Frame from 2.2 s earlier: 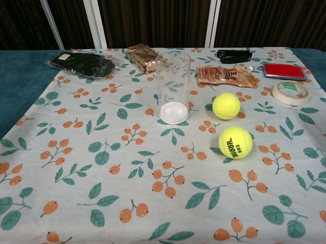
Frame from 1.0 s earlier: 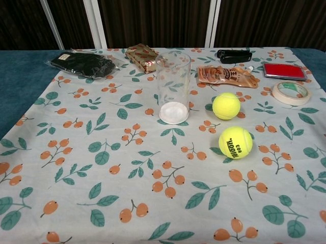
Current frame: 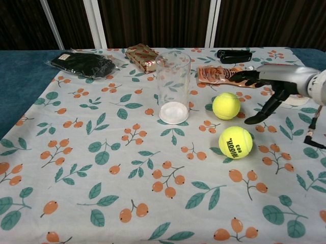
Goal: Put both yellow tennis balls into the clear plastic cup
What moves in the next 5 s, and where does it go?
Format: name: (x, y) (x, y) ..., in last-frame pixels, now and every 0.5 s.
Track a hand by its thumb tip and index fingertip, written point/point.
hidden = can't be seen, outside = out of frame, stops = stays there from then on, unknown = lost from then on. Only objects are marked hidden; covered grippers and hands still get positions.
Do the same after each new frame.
yellow tennis ball: (226, 106) (226, 106) (226, 106) (226, 106) (226, 106) (228, 95) (218, 60) (204, 21) (169, 23) (171, 54) (175, 105)
five-fingered robot hand: (246, 122)/(229, 79) (226, 116)/(215, 74) (223, 120)/(214, 83) (222, 122)/(214, 93) (221, 120)/(214, 99) (220, 107)/(217, 88) (209, 73)/(208, 51) (195, 35)/(197, 8) (159, 38)/(159, 9) (163, 57)/(159, 27) (177, 60)/(168, 22)

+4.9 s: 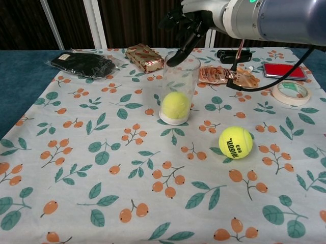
yellow tennis ball with black lettering: (235, 142) (235, 142) (235, 142) (235, 142) (235, 142) (235, 141) (234, 137) (235, 100) (223, 41) (196, 31) (177, 63)
five-fingered robot hand: (168, 64)/(159, 27) (212, 44)/(204, 4) (268, 107)/(250, 59) (258, 149)/(237, 99) (242, 159)/(226, 111) (231, 158)/(219, 123) (226, 151)/(217, 128) (227, 114)/(219, 93) (214, 55)/(212, 29) (187, 44)/(186, 16) (170, 59)/(164, 24)

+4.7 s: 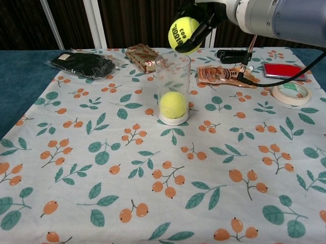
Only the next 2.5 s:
yellow tennis ball with black lettering: (185, 36) (172, 82) stops
five-fingered robot hand: (176, 49)/(174, 21) (166, 65)/(157, 26) (208, 49)/(202, 10) (233, 39)/(229, 0) outside outside

